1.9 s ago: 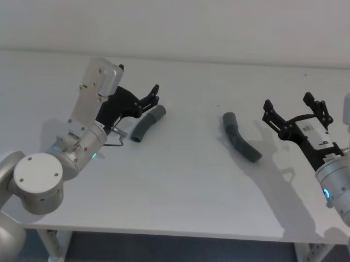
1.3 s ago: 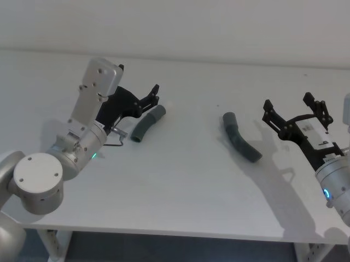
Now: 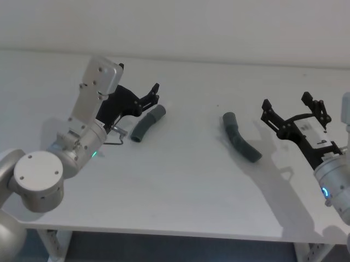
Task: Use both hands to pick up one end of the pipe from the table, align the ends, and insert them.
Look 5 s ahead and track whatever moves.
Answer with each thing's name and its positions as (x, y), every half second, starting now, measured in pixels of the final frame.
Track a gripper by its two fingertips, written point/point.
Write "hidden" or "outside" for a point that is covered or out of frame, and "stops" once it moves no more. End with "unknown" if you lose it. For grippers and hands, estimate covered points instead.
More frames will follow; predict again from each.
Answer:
robot's left gripper: (123, 66)/(157, 86) (131, 59)/(162, 78) (148, 65)/(176, 85) (150, 73)/(176, 93) (144, 82)/(172, 102) (142, 92)/(171, 108) (139, 101)/(168, 116) (129, 109)/(157, 124) (128, 111)/(155, 126) (129, 114)/(155, 130) (130, 115)/(155, 130)
robot's right gripper: (266, 101)/(304, 94) (238, 101)/(272, 92) (225, 102)/(256, 92) (227, 106)/(257, 95) (230, 117)/(260, 105) (230, 130)/(260, 118) (228, 139)/(257, 126) (225, 143)/(253, 130) (223, 144)/(251, 131) (222, 147)/(250, 134) (223, 148)/(250, 136)

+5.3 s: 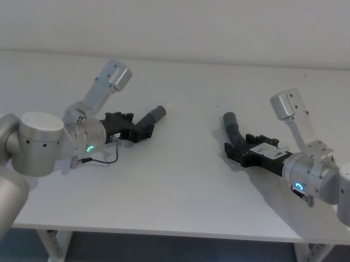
gray hose with white connector: (149, 121) (145, 119) (145, 114) (144, 109) (145, 104) (149, 98) (154, 93) (159, 87) (165, 81) (169, 78) (171, 75)
gray corrugated hose: (240, 139) (239, 139) (242, 137) (246, 134) (250, 131) (255, 125) (260, 118) (265, 112) (266, 107) (262, 109) (256, 114)
robot's left gripper: (133, 117)/(152, 128) (138, 120)/(146, 126) (138, 120)/(146, 126) (136, 117)/(145, 123) (137, 104)/(145, 110) (139, 98)/(147, 106) (144, 90)/(151, 100) (153, 82)/(157, 94) (161, 75)/(161, 88) (166, 68)/(165, 81) (168, 66)/(165, 79)
robot's right gripper: (226, 146)/(246, 137) (232, 144)/(241, 140) (232, 145)/(241, 140) (235, 141)/(244, 137) (245, 137)/(254, 132) (249, 135)/(259, 129) (255, 129)/(264, 122) (260, 121)/(270, 113) (264, 115)/(272, 106) (264, 117)/(271, 107) (262, 124)/(266, 115)

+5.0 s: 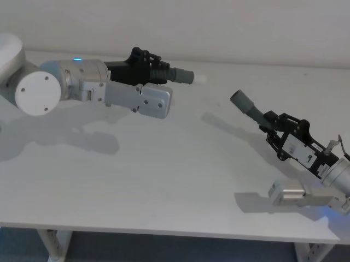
gray hose with white connector: (171, 75) (173, 75) (178, 75) stops
gray corrugated hose: (256, 114) (253, 117) (256, 107) (254, 103) (250, 104) (247, 103) (245, 103) (244, 104) (246, 105) (247, 104) (245, 102)
robot's left gripper: (168, 66)/(165, 79) (170, 66)/(167, 79) (175, 66)/(172, 79) stops
robot's right gripper: (262, 124)/(266, 115) (260, 126)/(263, 118) (260, 115)/(264, 105) (258, 112)/(262, 103) (256, 113)/(260, 104) (255, 113)/(260, 105) (251, 112)/(255, 104) (249, 111)/(251, 103) (253, 113)/(255, 105) (252, 112)/(255, 104) (251, 109)/(253, 101)

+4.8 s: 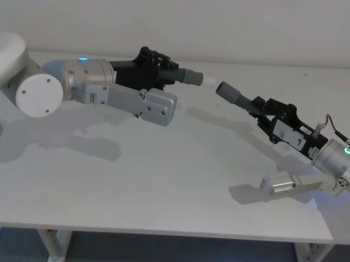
gray corrugated hose: (246, 102) (243, 101) (240, 99) (238, 96) (239, 95) (240, 95) stops
robot's right gripper: (251, 110)/(253, 101) (249, 108)/(251, 100) (246, 107)/(248, 98) (244, 103)/(246, 95) (245, 102)/(247, 94) (246, 102)/(249, 93) (248, 101)/(250, 93) stops

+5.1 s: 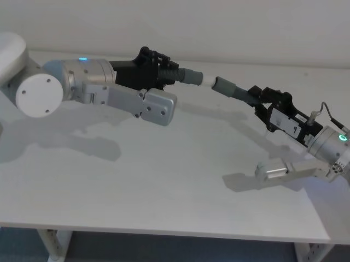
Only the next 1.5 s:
robot's right gripper: (248, 99)/(250, 91) (248, 99)/(250, 90) (243, 99)/(245, 91) (241, 99)/(243, 90)

